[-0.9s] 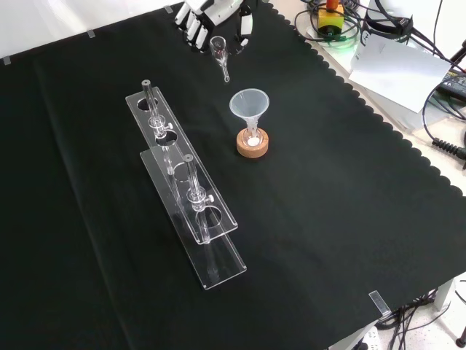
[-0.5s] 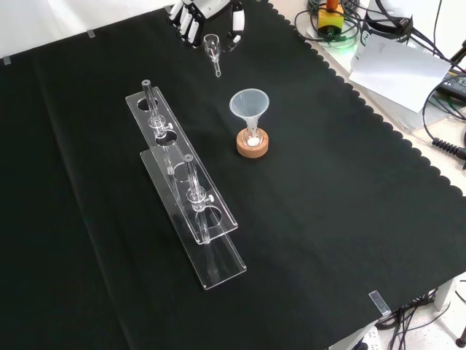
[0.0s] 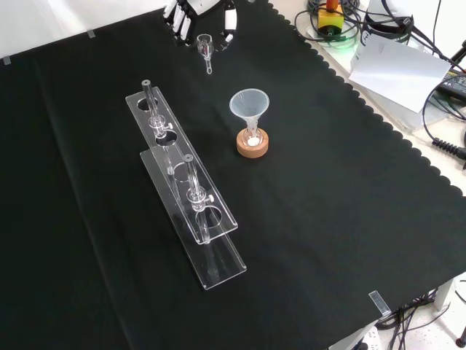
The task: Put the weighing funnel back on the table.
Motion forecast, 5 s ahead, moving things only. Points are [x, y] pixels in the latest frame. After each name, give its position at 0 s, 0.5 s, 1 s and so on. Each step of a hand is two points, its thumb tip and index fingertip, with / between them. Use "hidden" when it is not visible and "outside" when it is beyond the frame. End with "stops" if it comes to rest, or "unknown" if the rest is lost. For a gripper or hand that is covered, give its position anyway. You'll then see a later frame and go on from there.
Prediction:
small glass weighing funnel: [206, 51] [193, 56] [181, 85] [175, 95] [177, 102] [177, 106] [177, 108] stops
white five-fingered robot hand: [221, 49]/[190, 45] [207, 55]/[176, 50] [194, 81]/[165, 79] [187, 91]/[160, 88] [189, 98]/[163, 96] [188, 103]/[163, 99] [188, 106]/[163, 102] [187, 108]/[159, 102] [188, 106]/[151, 99] [193, 94]/[149, 89] [197, 81]/[150, 79]

